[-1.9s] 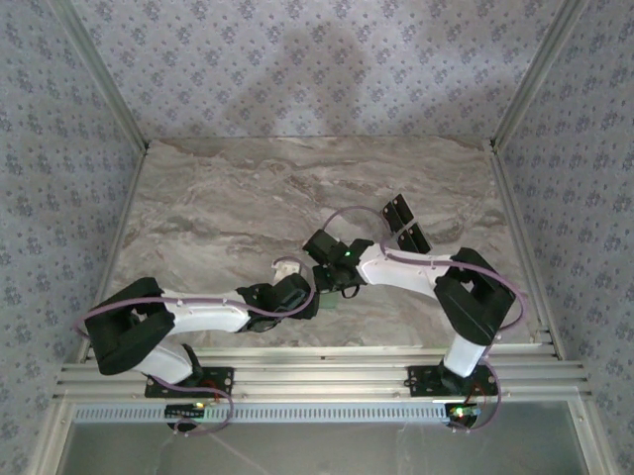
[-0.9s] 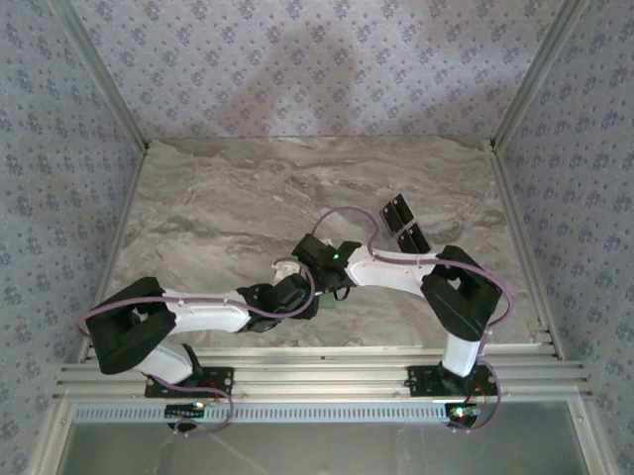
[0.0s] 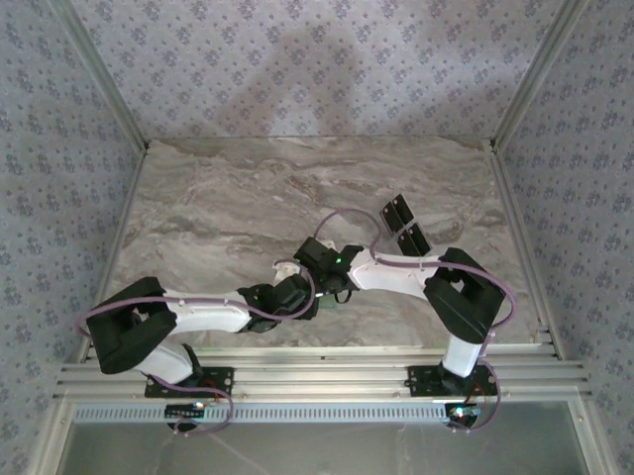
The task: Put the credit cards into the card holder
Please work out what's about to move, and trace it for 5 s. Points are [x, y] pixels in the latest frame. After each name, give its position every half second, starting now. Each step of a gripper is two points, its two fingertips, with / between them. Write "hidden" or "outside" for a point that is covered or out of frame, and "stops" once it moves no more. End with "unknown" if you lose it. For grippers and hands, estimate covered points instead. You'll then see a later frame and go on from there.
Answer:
robot's left gripper: [278, 293]/[311, 298] [279, 293]/[311, 298] [279, 293]/[311, 298] [279, 293]/[311, 298] [278, 293]/[311, 298] [278, 294]/[311, 299] [277, 294]/[310, 301] [274, 291]/[307, 294] [264, 282]/[296, 280] [271, 299]/[301, 301] [271, 298]/[302, 302]

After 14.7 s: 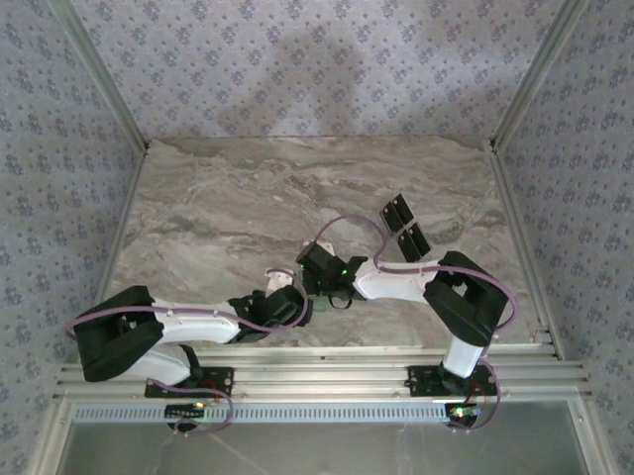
robot's left gripper: [272, 298]/[304, 303] [272, 298]/[304, 304] [272, 298]/[304, 304] [271, 299]/[303, 307] [271, 299]/[303, 307] [271, 299]/[302, 307] [270, 299]/[302, 307] [272, 298]/[304, 304] [272, 300]/[304, 305] [262, 294]/[295, 296] [271, 276]/[303, 276]
robot's right gripper: [312, 282]/[313, 282] [314, 283]/[315, 283] [315, 285]/[316, 285] [317, 288]/[317, 288] [318, 290]/[318, 290] [317, 290]/[317, 290] [316, 291]/[316, 291] [312, 285]/[312, 285] [318, 285]/[318, 285] [327, 275]/[327, 275] [335, 274]/[335, 274]

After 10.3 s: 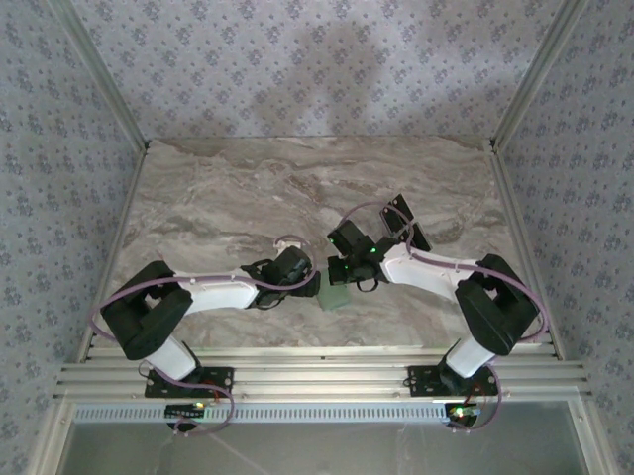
robot's left gripper: [281, 276]/[313, 279] [281, 276]/[312, 278] [281, 276]/[312, 279] [281, 276]/[312, 278] [281, 276]/[312, 278] [281, 276]/[312, 278] [281, 275]/[313, 278] [281, 274]/[313, 277] [281, 273]/[313, 275] [250, 216]/[284, 211] [176, 226]/[212, 221]
robot's right gripper: [336, 273]/[336, 273] [334, 278]/[334, 278] [333, 280]/[333, 279] [331, 281]/[332, 280] [330, 281]/[330, 281] [330, 284]/[330, 283] [330, 286]/[330, 286] [332, 289]/[332, 289] [326, 285]/[333, 285] [308, 242]/[341, 239] [452, 199]/[487, 218]

